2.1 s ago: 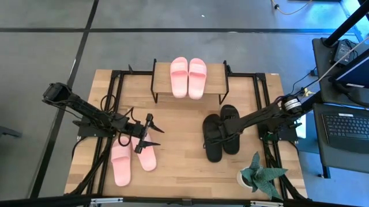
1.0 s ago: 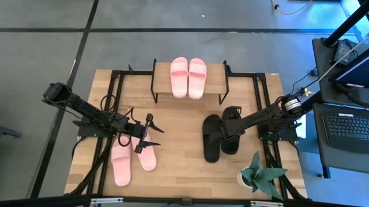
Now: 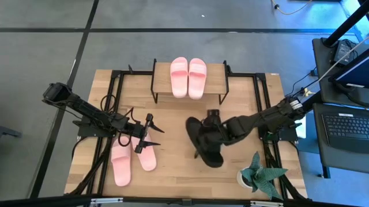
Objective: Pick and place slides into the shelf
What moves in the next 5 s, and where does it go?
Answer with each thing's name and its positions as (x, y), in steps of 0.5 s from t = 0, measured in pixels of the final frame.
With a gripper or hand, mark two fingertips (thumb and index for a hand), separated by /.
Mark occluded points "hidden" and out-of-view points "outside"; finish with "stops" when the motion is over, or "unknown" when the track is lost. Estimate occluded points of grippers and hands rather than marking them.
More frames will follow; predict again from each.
black slide sandal: (204, 142) (196, 126) (196, 117) (198, 114) (204, 119) (203, 118) (201, 112) (201, 113) stops
black slide sandal: (212, 139) (212, 139) (212, 139) (212, 139) (218, 144) stops
robot's right gripper: (203, 127)/(203, 127) (194, 113)/(194, 112) (195, 105)/(195, 105) (201, 105)/(201, 105) (209, 111)/(209, 111) (202, 103)/(202, 103) (204, 100)/(204, 100) (203, 103)/(203, 101) (204, 106)/(205, 101) (203, 109)/(203, 104) (196, 112)/(197, 105)

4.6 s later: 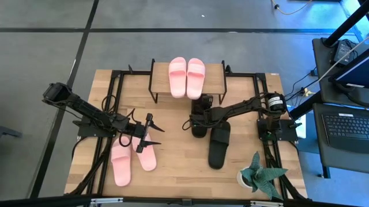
black slide sandal: (200, 116) (200, 116) (200, 116) (200, 116) (200, 116) (201, 112) (203, 103) (205, 96) (205, 93) stops
human hand: outside outside (14, 124)/(22, 127) (73, 58)/(78, 60) outside outside outside outside outside outside outside
robot's right gripper: (203, 109)/(203, 104) (196, 113)/(196, 104) (197, 129)/(197, 118) (195, 153)/(193, 142) (193, 150)/(193, 140) (193, 144)/(193, 133) (196, 131)/(196, 121) (198, 123)/(199, 113) (198, 122)/(199, 112) (198, 120)/(199, 110) (196, 126)/(196, 115)

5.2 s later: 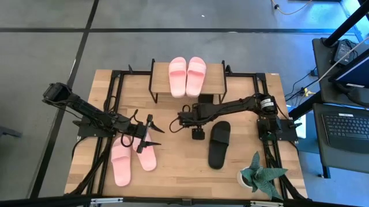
black slide sandal: (219, 145) (219, 145) (219, 145) (219, 145) (219, 145) (219, 144) (218, 143) (217, 144) (205, 148) (192, 132) (190, 123)
robot's right gripper: (195, 129)/(195, 118) (204, 141)/(203, 129) (215, 152)/(217, 140) (221, 148)/(223, 137) (219, 143)/(221, 133) (219, 138)/(220, 134) (220, 136)/(220, 136) (220, 136)/(220, 136) (205, 140)/(205, 140) (190, 125)/(190, 125) (187, 117)/(187, 117)

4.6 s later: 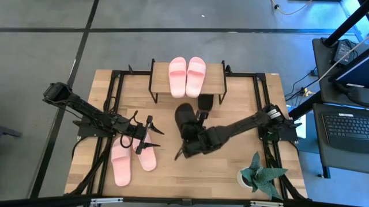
black slide sandal: (189, 128) (190, 122) (192, 116) (193, 110) (194, 106) stops
robot's right gripper: (189, 120)/(189, 119) (187, 116)/(187, 116) (190, 107)/(190, 107) (192, 105)/(192, 105) (194, 98)/(194, 98) (194, 100)/(194, 99) (193, 101)/(195, 98) (193, 103)/(195, 98) (192, 105)/(193, 100) (192, 119)/(193, 113) (194, 143)/(193, 137)

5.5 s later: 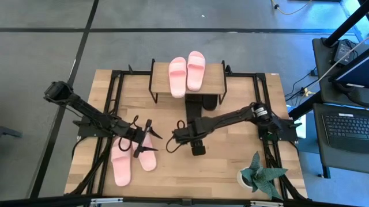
black slide sandal: (194, 105) (194, 105) (194, 103) (194, 103) (194, 103) (194, 102) (193, 100) (193, 94) (194, 91) stops
robot's right gripper: (194, 141)/(193, 135) (196, 136)/(195, 130) (195, 135)/(194, 129) (193, 136)/(192, 130) (192, 135)/(192, 129) (192, 132)/(192, 127) (190, 128)/(190, 122) (190, 121)/(191, 116) (191, 118)/(191, 112) (191, 116)/(192, 111) (191, 114)/(192, 109)

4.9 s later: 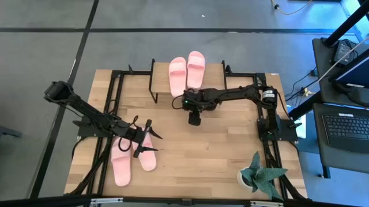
robot's left gripper: (163, 139)/(159, 150) (163, 139)/(159, 150) (163, 139)/(159, 150) (163, 139)/(159, 150) (163, 139)/(159, 150) (162, 144)/(157, 154) (162, 143)/(158, 154) (155, 138)/(154, 150) (152, 142)/(153, 153) (145, 142)/(148, 151) (139, 135)/(142, 144)
robot's right gripper: (191, 115)/(192, 109) (190, 116)/(191, 110) (193, 119)/(193, 113) (193, 133)/(192, 127) (194, 139)/(193, 132) (190, 144)/(189, 137) (198, 138)/(197, 131) (206, 131)/(206, 124) stops

